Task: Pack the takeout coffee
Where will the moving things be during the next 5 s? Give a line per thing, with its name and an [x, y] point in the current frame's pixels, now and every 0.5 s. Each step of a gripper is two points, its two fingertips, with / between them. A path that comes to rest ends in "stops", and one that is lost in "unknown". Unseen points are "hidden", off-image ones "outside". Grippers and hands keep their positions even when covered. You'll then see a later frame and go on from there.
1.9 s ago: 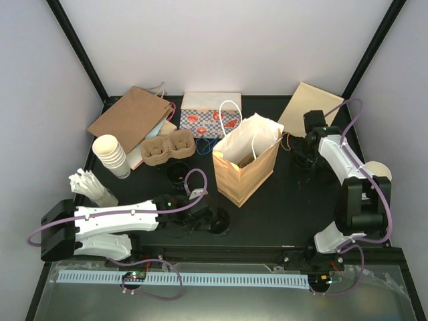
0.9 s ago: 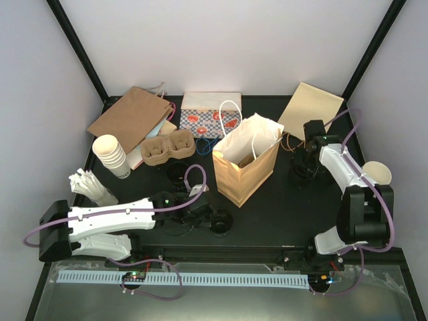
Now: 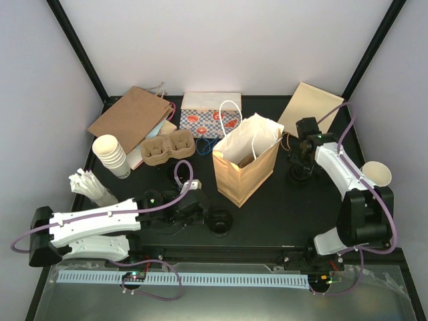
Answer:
robot's right gripper: [294, 160]/[313, 167] [294, 158]/[314, 165] [291, 165]/[315, 174] [291, 165]/[314, 175] [289, 165]/[312, 175] [290, 166]/[310, 175] [290, 166]/[310, 175] [291, 166]/[310, 174] [291, 165]/[314, 175] [291, 167]/[310, 176] [293, 167]/[310, 174]

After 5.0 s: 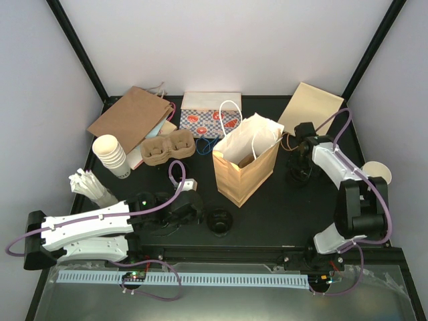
black cup lid: [300, 171] [302, 167] [288, 185] [269, 210] [247, 222] [234, 225] [226, 224] [219, 222] [218, 222] stops
robot's right gripper: [293, 167]/[310, 174] [296, 160]/[313, 167] [278, 183]/[297, 186] [257, 210]/[276, 207] [238, 226]/[255, 217] [226, 232]/[242, 221] [220, 228]/[236, 217] [212, 227]/[228, 215] [211, 227]/[227, 214] [211, 227]/[227, 214] [208, 225]/[224, 212]

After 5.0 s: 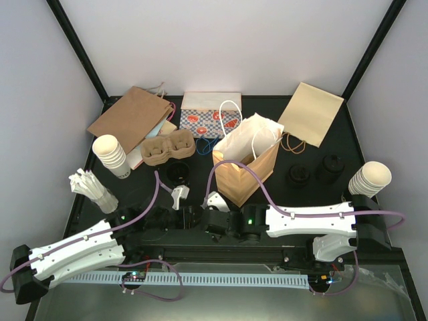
black coffee cup: [217, 221] [217, 221] [215, 221] [212, 220] [211, 220] stops
black cup lid: [215, 221] [215, 221] [213, 221] [210, 220] [210, 220] [208, 220] stops

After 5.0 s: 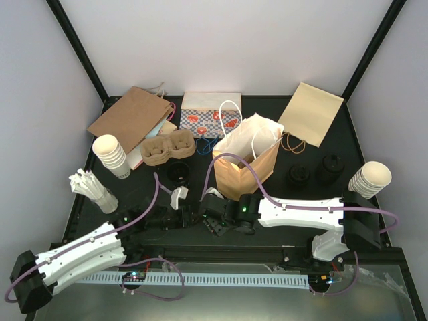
robot's right gripper: [208, 225]/[223, 212] [209, 226]/[223, 213] [209, 226]/[222, 213] [207, 226]/[221, 213] [207, 226]/[221, 213] [208, 226]/[222, 213] [208, 228]/[221, 214] [206, 233]/[217, 217] stops

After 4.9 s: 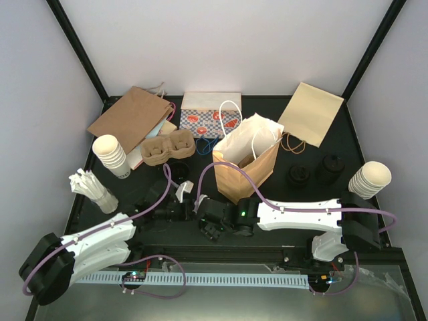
open tan paper bag with white handles: [246, 159] [246, 159] [246, 159] [246, 159] [246, 159] [241, 163] [235, 168] [229, 175] [229, 187] [228, 203] [230, 217]
black coffee cup: [209, 218] [208, 219] [219, 218] [241, 200] [258, 177] [259, 171] [256, 169] [248, 173] [232, 193] [226, 212] [226, 218]
black cup lid: [208, 217] [208, 218] [219, 218] [242, 199] [258, 175] [259, 169] [257, 167] [249, 171] [234, 192] [227, 212] [227, 220]
brown pulp cup carrier: [245, 171] [245, 171] [245, 171] [245, 171] [245, 171] [241, 174] [235, 178] [229, 183] [226, 192] [226, 199] [229, 208]
robot's left gripper: [202, 214]/[208, 213] [193, 215]/[202, 214] [174, 187]/[190, 189] [185, 160]/[203, 165] [210, 135]/[228, 141] [225, 137]/[225, 137] [221, 143]/[221, 143] [217, 157]/[217, 157] [216, 168]/[216, 169] [215, 179]/[215, 179] [218, 192]/[218, 192]
robot's right gripper: [206, 233]/[217, 218] [202, 235]/[214, 220] [217, 235]/[230, 220] [235, 209]/[251, 195] [257, 179]/[277, 166] [251, 148]/[273, 136] [251, 136]/[275, 125] [245, 178]/[261, 161] [231, 203]/[238, 181] [231, 228]/[226, 204] [231, 234]/[224, 212]

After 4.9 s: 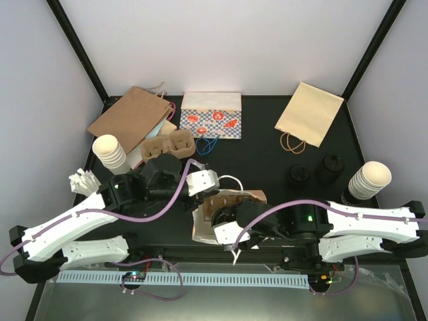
open tan paper bag with white handles: [229, 217] [231, 222] [231, 213] [236, 211] [238, 214] [241, 217] [242, 219] [244, 217] [244, 218] [236, 222] [231, 225]
black coffee cup: [225, 218] [231, 221] [233, 207] [233, 211] hidden hidden hidden hidden hidden hidden hidden
black cup lid: [226, 219] [231, 223] [234, 209] [234, 214] hidden hidden hidden hidden hidden hidden hidden
brown pulp cup carrier: [228, 207] [232, 212] [235, 202] hidden hidden hidden hidden hidden hidden hidden hidden
robot's left gripper: [218, 191]/[218, 191] [223, 200]/[223, 200] [222, 188]/[222, 188] [227, 199]/[227, 200] [231, 207]/[231, 207] [231, 209]/[231, 209] [230, 210]/[230, 210] [231, 210]/[231, 210] [232, 213]/[232, 213] [222, 218]/[222, 219] [219, 226]/[219, 226]
robot's right gripper: [231, 234]/[224, 212] [235, 246]/[228, 226] [234, 223]/[233, 203] [233, 227]/[230, 209] [227, 222]/[225, 203] [227, 222]/[226, 205] [229, 223]/[227, 205] [230, 220]/[229, 202] [229, 223]/[227, 205] [216, 227]/[214, 209] [211, 227]/[209, 210]

